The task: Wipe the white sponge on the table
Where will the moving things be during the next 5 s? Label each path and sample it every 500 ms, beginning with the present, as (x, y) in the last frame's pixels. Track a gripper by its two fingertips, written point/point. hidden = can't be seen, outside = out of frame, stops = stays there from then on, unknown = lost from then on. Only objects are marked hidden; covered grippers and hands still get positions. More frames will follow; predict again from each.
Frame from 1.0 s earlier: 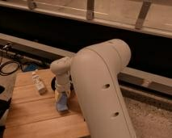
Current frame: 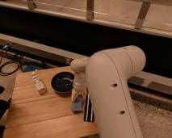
blue-gray sponge: (78, 104) (75, 104) (73, 104) (71, 104) (69, 104) (67, 104) (64, 104) (62, 104) (60, 104) (60, 109) (61, 114)
robot's right gripper: (78, 100)/(79, 100) (75, 108)/(77, 107) (65, 119)/(67, 118) (53, 114)/(55, 112) (55, 111)/(57, 110) (55, 107)/(56, 106) (54, 102)/(56, 102) (56, 100)/(57, 99) (59, 101)/(61, 100) (74, 105)/(76, 104) (73, 116)/(75, 115)

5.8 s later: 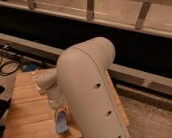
blue-gray sponge: (62, 122) (63, 119) (64, 113) (66, 111) (67, 108) (68, 106) (69, 103) (69, 102) (68, 103) (67, 103) (66, 103)
robot's right gripper: (60, 122)/(66, 117) (57, 121)/(70, 112) (59, 113)/(66, 109) (65, 107)/(66, 107) (68, 105)/(69, 105) (72, 102)/(73, 102) (75, 100)/(76, 100) (72, 98)/(73, 98) (69, 98)/(70, 98) (78, 107)/(79, 107) (73, 124)/(74, 123)

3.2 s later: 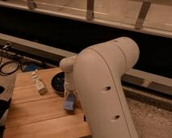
blue-gray sponge: (70, 102) (69, 102) (68, 103) (67, 103) (66, 103) (64, 103) (63, 103) (62, 103) (61, 104) (60, 104) (59, 104)
robot's right gripper: (72, 99)/(73, 99) (71, 98)/(72, 98) (72, 101)/(73, 100) (78, 113)/(80, 113) (66, 128)/(67, 127) (56, 124)/(57, 123) (63, 117)/(64, 117) (65, 110)/(66, 110) (63, 105)/(64, 105) (60, 103)/(61, 102) (60, 101)/(61, 101)

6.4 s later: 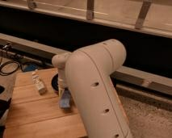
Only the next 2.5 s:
blue-gray sponge: (65, 100) (67, 103) (69, 106) (70, 107) (67, 105) (65, 103)
robot's right gripper: (66, 97)/(67, 97) (73, 98)/(74, 97) (72, 105)/(74, 105) (71, 104)/(72, 104) (70, 103)/(71, 103) (69, 102)/(70, 102)

